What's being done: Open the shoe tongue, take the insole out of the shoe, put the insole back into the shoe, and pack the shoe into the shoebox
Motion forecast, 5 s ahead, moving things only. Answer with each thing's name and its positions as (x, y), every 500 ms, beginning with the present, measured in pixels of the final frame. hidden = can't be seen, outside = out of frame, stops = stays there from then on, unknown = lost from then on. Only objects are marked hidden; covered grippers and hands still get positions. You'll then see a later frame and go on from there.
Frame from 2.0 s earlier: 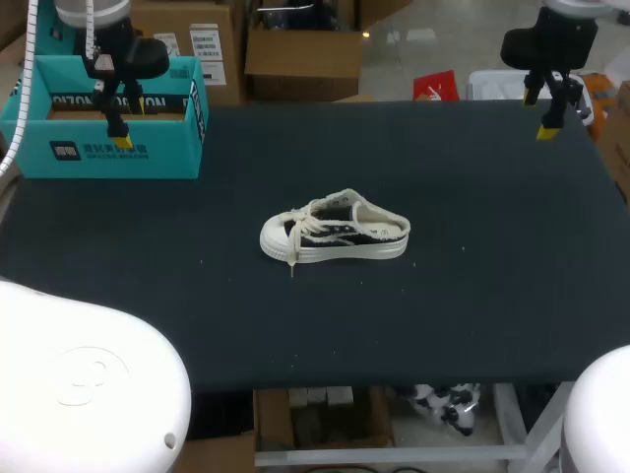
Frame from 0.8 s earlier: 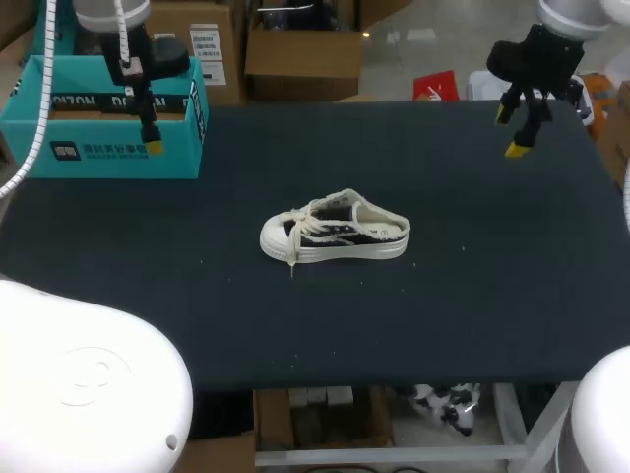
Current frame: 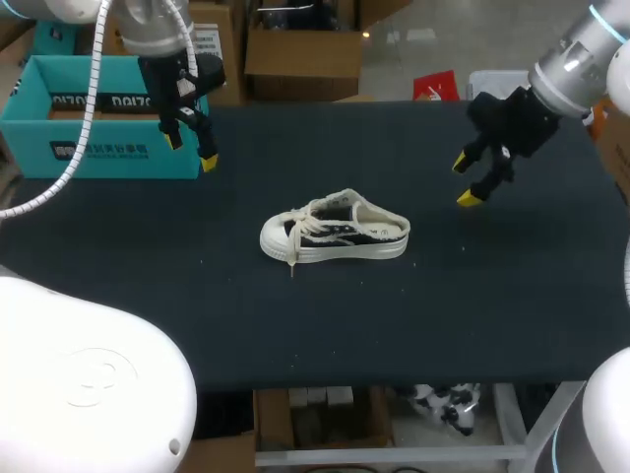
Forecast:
robot's left gripper: (193, 150) (221, 165) (260, 169) (287, 176) (295, 179) (307, 184) (328, 186) (342, 200) (343, 206) (333, 195) (288, 196)
robot's right gripper: (463, 181) (438, 192) (421, 217) (405, 231) (391, 235) (385, 238) stops

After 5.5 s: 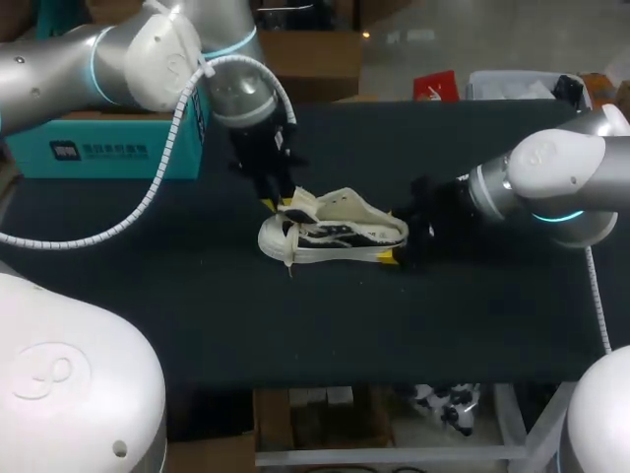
robot's left gripper: (280, 201) (280, 165) (298, 156) (318, 170) (334, 201) (342, 221) (342, 236) (340, 244) (339, 246) (342, 244) (342, 236)

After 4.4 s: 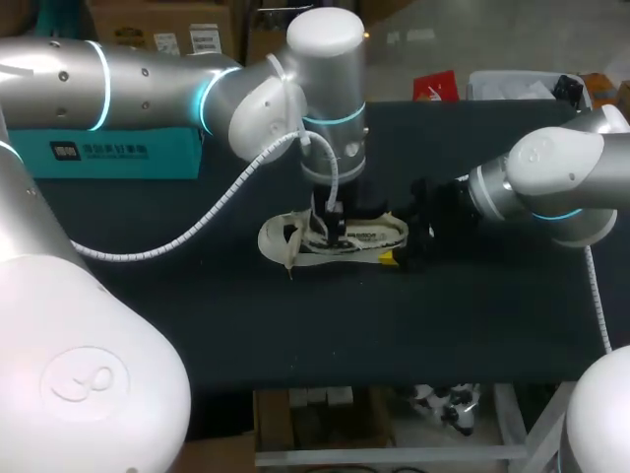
blue and white insole: (336, 237) (336, 236) (338, 232) (340, 228) (342, 225) (344, 222) (346, 221) (348, 220) stops
robot's left gripper: (341, 244) (342, 238) (344, 225) (347, 218) (352, 216) (357, 205) (357, 210) (363, 211) (362, 221) (371, 221) (378, 214)

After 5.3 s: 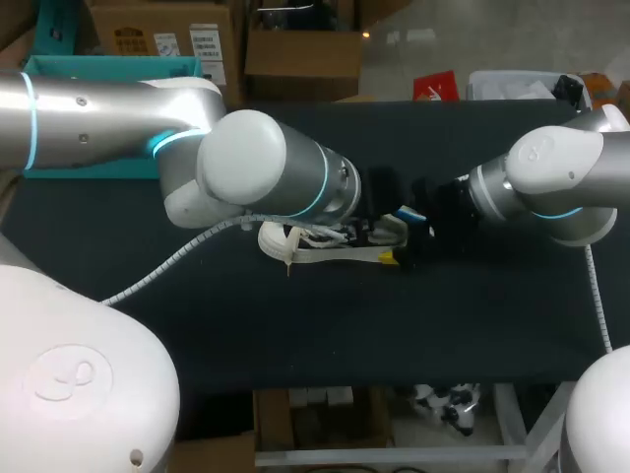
black and white canvas shoe: (333, 231) (333, 230) (333, 229) (334, 229) (334, 229) (334, 229) (334, 229) (334, 229) (335, 228) (337, 227) (351, 218)
blue and white insole: (354, 217) (365, 199) (375, 181) (368, 165) (328, 161) (276, 170) (241, 177) (210, 185) (205, 182) (207, 176) (233, 150)
robot's left gripper: (378, 207) (380, 179) (390, 157) (374, 140) (327, 133) (276, 147) (244, 154) (210, 160) (199, 163) (203, 156) (226, 125)
robot's right gripper: (386, 240) (386, 239) (403, 235) (419, 211) (401, 185) (380, 185) (364, 186) (355, 194) (353, 197) (355, 195) (371, 191)

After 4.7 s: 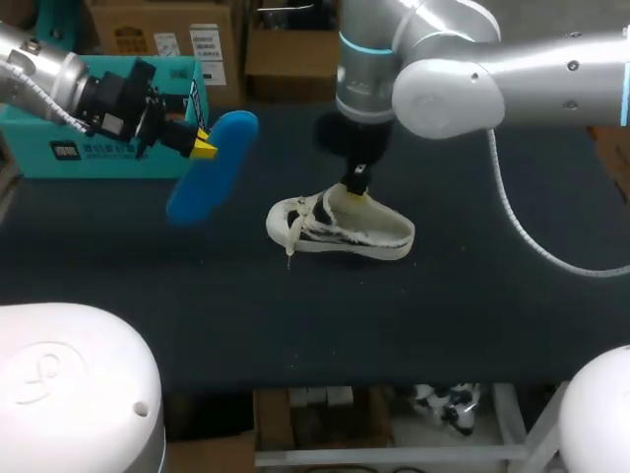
black and white canvas shoe: (341, 224) (353, 217) (346, 221) (337, 220) (344, 223) (353, 227) (363, 231) stops
blue and white insole: (212, 169) (245, 139) (263, 118) (265, 114) (270, 116) (277, 120) (283, 124) (290, 139) (296, 154) (297, 169) (307, 193)
robot's left gripper: (209, 145) (240, 111) (253, 88) (256, 84) (248, 89) (250, 96) (270, 92) (289, 92) (297, 115) (285, 138) (297, 165)
robot's right gripper: (361, 193) (375, 192) (369, 204) (360, 207) (372, 215) (385, 211) (411, 208) (416, 213) (425, 217) (412, 217) (400, 229)

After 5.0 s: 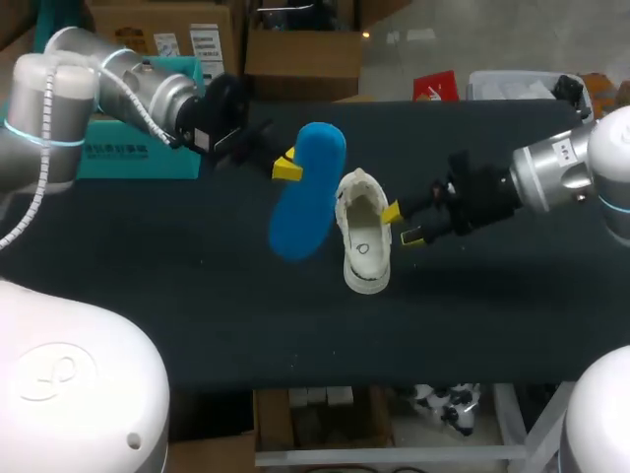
blue and white insole: (307, 193) (301, 202) (308, 221) (330, 236) (350, 236) (364, 236) (371, 234) (374, 240) (379, 243) (378, 241) (386, 244)
robot's left gripper: (297, 165) (291, 183) (298, 208) (315, 230) (334, 235) (350, 239) (359, 238) (359, 236) (332, 226) (303, 187) (299, 183)
robot's right gripper: (400, 229) (396, 218) (395, 215) (382, 214) (376, 222) (372, 227) (369, 227) (373, 230) (379, 231) (376, 228) (393, 224)

